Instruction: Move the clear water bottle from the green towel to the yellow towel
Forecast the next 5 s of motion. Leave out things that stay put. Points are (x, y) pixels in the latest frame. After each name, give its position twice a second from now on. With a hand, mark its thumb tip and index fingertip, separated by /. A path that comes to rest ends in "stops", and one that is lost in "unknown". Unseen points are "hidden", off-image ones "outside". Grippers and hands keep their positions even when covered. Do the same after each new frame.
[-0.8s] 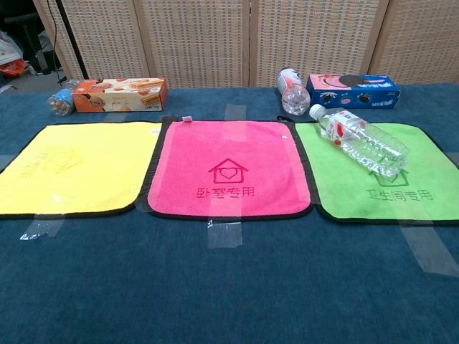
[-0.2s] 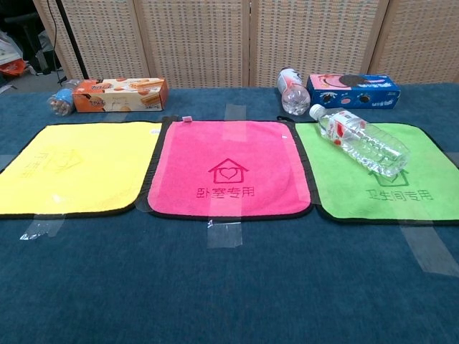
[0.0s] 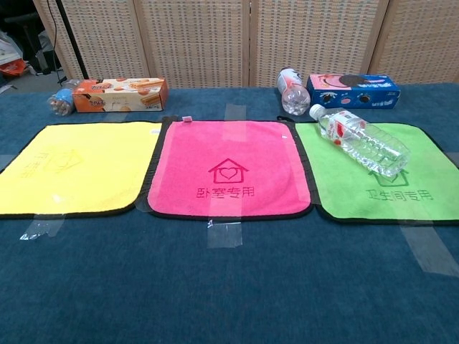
clear water bottle with white cap: (362, 141) (362, 141) (362, 141) (362, 141) (346, 142) (308, 147) (270, 152) (237, 156) (223, 158) (217, 158) (217, 158)
right robot hand: outside (458, 33)/(432, 21) (419, 78)/(392, 67) (389, 113)/(366, 104) (363, 124)/(340, 116) (324, 128)/(303, 120) (289, 131)/(270, 124) (255, 129)/(236, 125) (257, 107)/(232, 100) (288, 85)/(260, 58) (354, 82)/(334, 6)

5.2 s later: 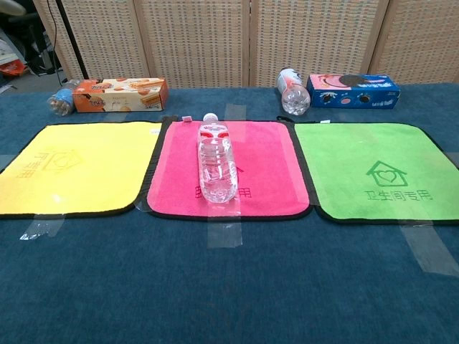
clear water bottle with white cap: (217, 158) (217, 158) (217, 158) (217, 158) (217, 158) (205, 158) (173, 155) (138, 154) (105, 154) (82, 156) (70, 158)
left robot hand: (0, 44)/(25, 12) (167, 69)/(220, 54) (260, 105)/(286, 121) (270, 129)/(273, 158) (256, 141)/(257, 169) (230, 147)/(231, 173) (191, 145)/(191, 171) (153, 143)/(152, 168) (120, 141)/(116, 165) (95, 139)/(84, 161) (74, 128)/(64, 151)

